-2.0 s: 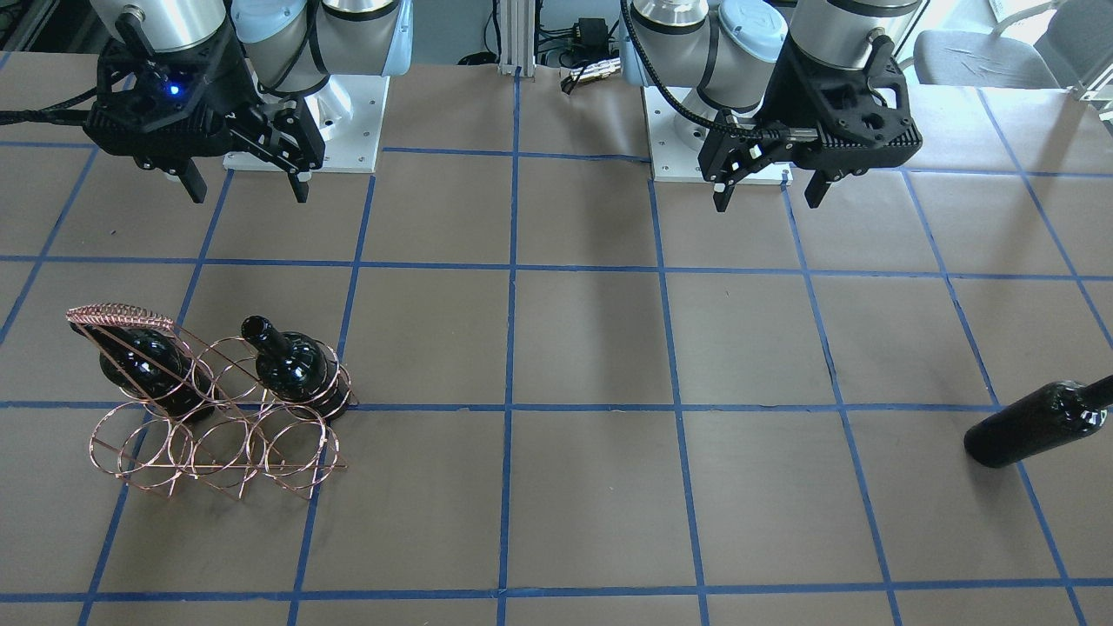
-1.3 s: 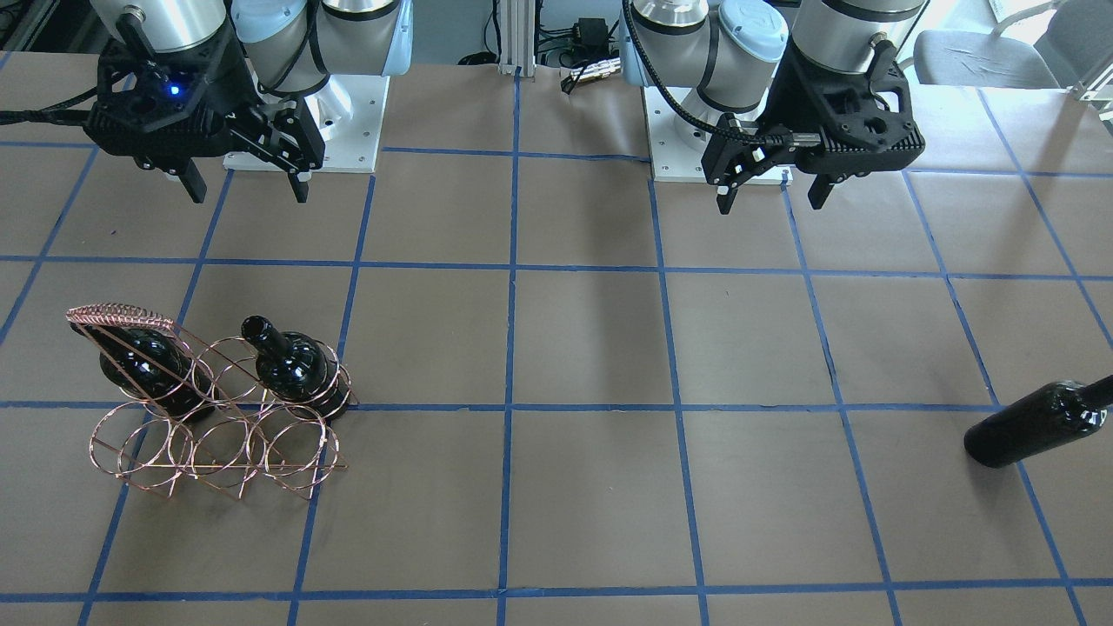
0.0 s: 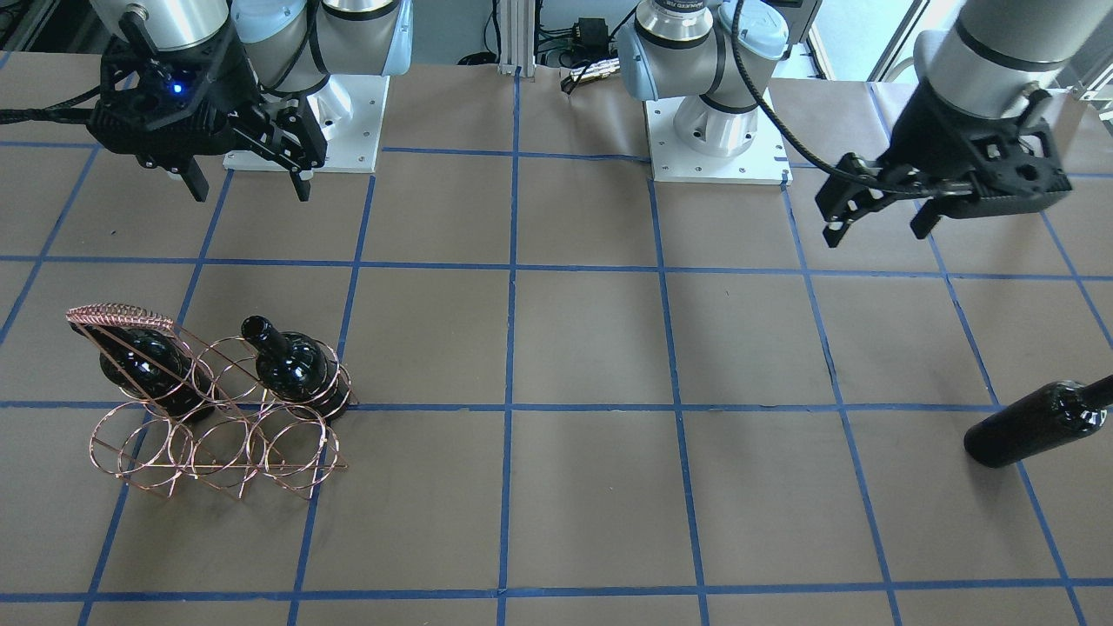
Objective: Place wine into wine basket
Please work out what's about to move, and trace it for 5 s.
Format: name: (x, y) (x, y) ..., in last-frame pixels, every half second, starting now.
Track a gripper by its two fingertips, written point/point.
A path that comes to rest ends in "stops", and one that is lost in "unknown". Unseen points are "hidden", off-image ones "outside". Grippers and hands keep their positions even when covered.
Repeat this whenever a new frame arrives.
dark wine bottle: (1050, 419) (1050, 419) (1050, 419) (1050, 419) (1050, 419) (1050, 419) (1026, 414) (964, 401) (902, 388) (835, 359) (766, 321)
robot's left gripper: (912, 233)/(832, 241) (1079, 279)/(998, 282) outside/(1095, 318) outside/(1101, 351) outside/(1081, 375) outside/(1085, 382) outside/(1095, 383) outside/(1096, 372) (1015, 353)/(988, 352) (840, 306)/(814, 305) (731, 254)/(707, 252)

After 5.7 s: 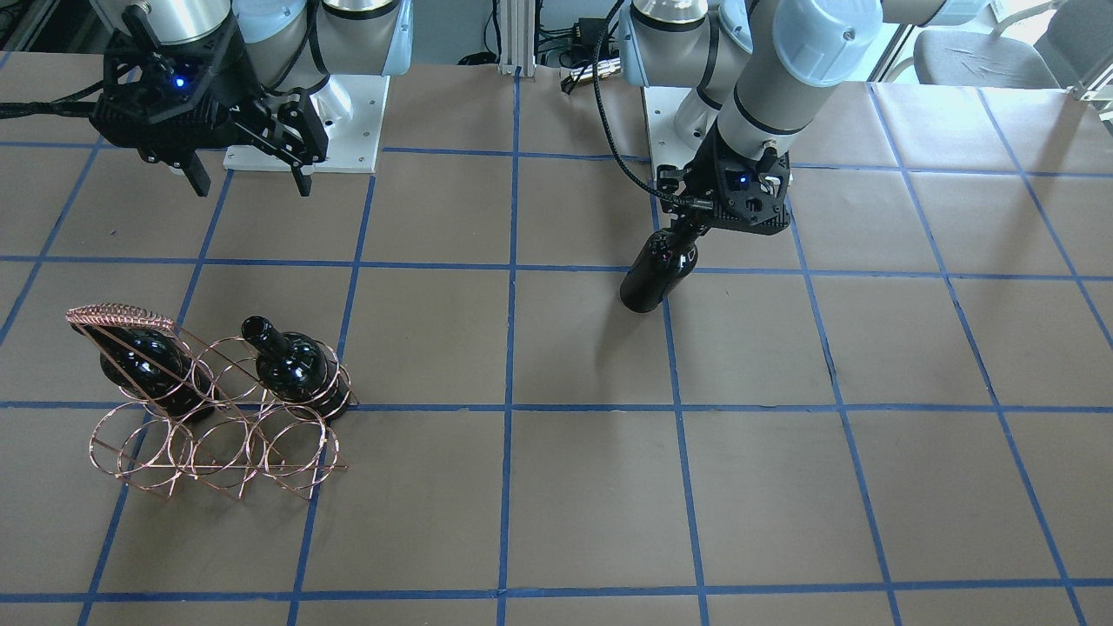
robot's left gripper: (698, 229)/(675, 226) (695, 227)/(672, 224) (716, 224)/(663, 219) (775, 207)/(700, 205) (901, 226)/(825, 238) (996, 227)/(932, 251) (1019, 236)/(958, 261) (1013, 238)/(951, 263) (1009, 239)/(948, 264) stops
robot's right gripper: (304, 192)/(209, 192) (305, 191)/(211, 190) (305, 190)/(211, 190) (312, 188)/(219, 188) (411, 164)/(324, 160) (549, 152)/(470, 146) (658, 137)/(583, 127) (705, 161)/(635, 150) (700, 188)/(633, 178) (696, 198)/(633, 190) (692, 201)/(639, 194)

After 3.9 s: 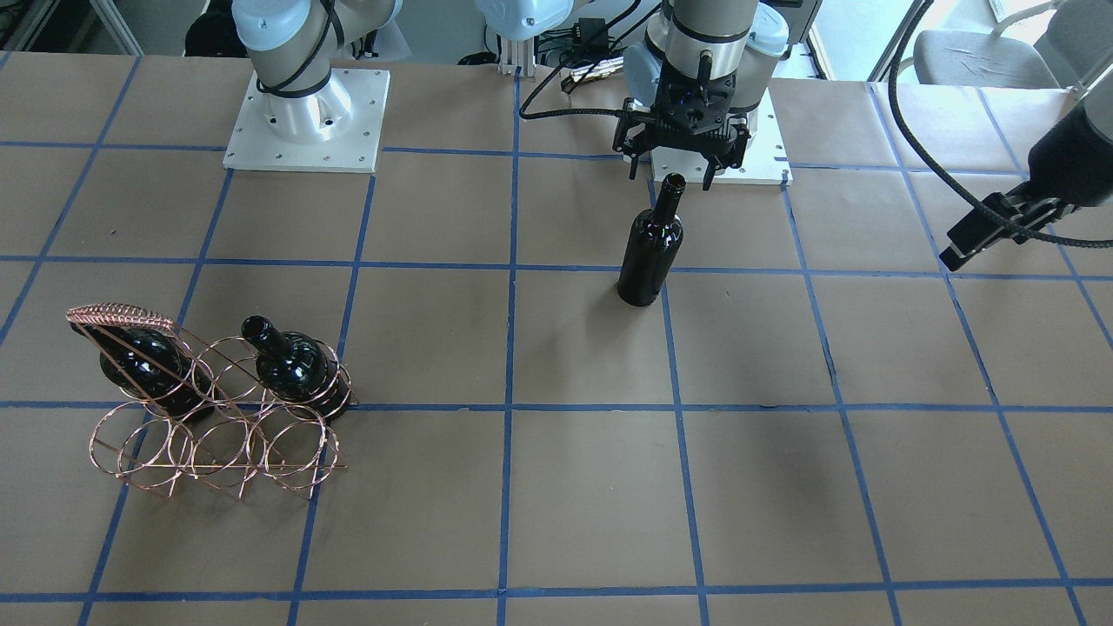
dark wine bottle: (652, 245) (652, 245) (652, 245) (652, 245) (654, 244) (657, 239) (578, 230) (454, 224) (299, 221) (190, 234) (186, 282)
robot's left gripper: (1010, 239)/(948, 264) (1004, 240)/(942, 265) (1001, 240)/(939, 264) (1001, 238)/(939, 262) (1000, 238)/(938, 261) (1001, 232)/(939, 256) (992, 233)/(927, 255) (939, 232)/(865, 247) (869, 224)/(787, 228) (823, 209)/(740, 207) (799, 212)/(718, 207)
robot's right gripper: (703, 186)/(635, 175) (696, 198)/(632, 189) (693, 200)/(638, 193) (681, 203)/(649, 199) (678, 201)/(655, 198) (677, 192)/(653, 190) (623, 188)/(597, 185) (464, 153)/(434, 150) (272, 146)/(236, 145) (160, 167)/(121, 168) (160, 221)/(122, 223)

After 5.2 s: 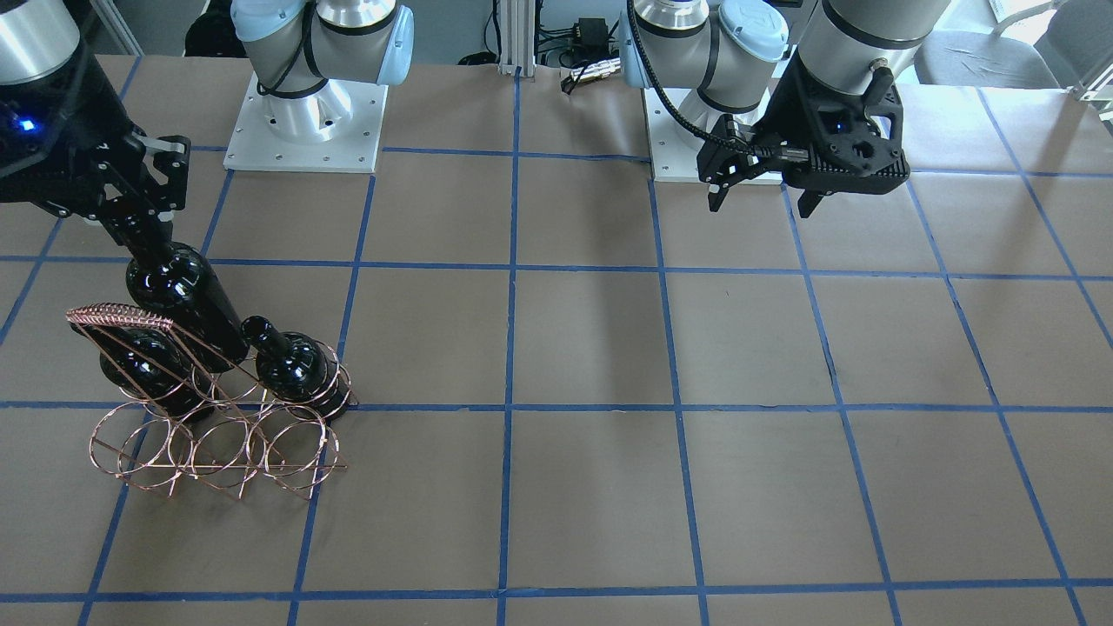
dark wine bottle: (184, 299) (183, 308) (185, 318) (192, 327) (199, 334) (205, 344) (213, 358) (219, 364) stops
robot's right gripper: (163, 234)/(125, 237) (149, 252)/(112, 254) (160, 261)/(124, 264) (161, 270)/(126, 273) (165, 276)/(130, 279) (170, 284)/(136, 287) (184, 310)/(152, 314) (196, 326)/(165, 329) (204, 327)/(172, 329) (210, 282)/(115, 283) (289, 169)/(189, 159)

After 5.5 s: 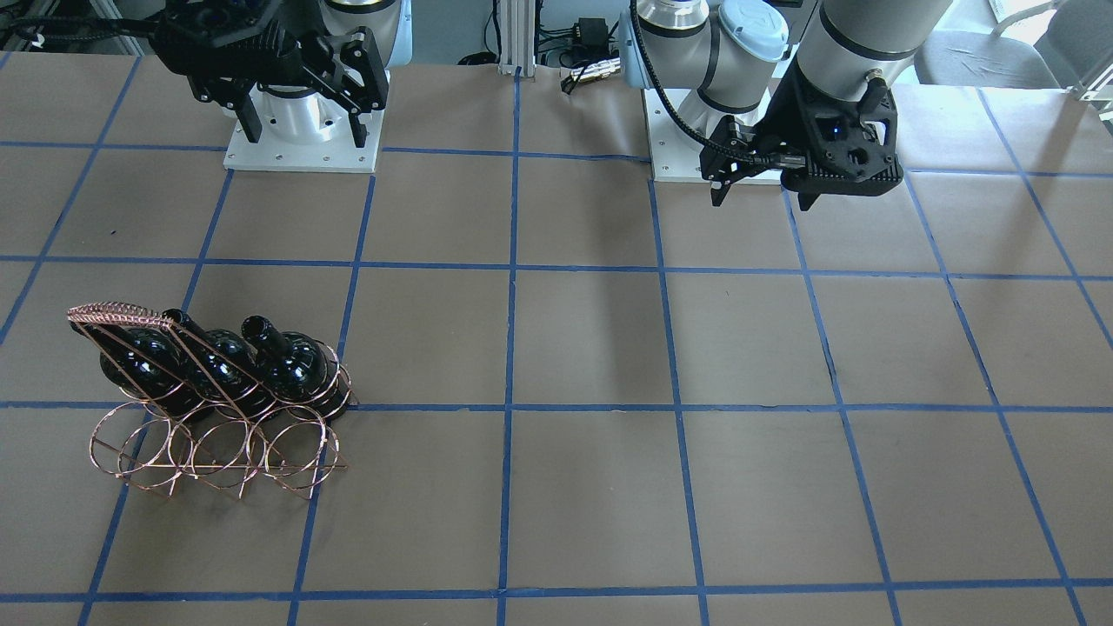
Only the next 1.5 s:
robot's right gripper: (358, 145)/(260, 139) (320, 163)/(220, 157) (303, 185)/(201, 178) (303, 186)/(201, 180)

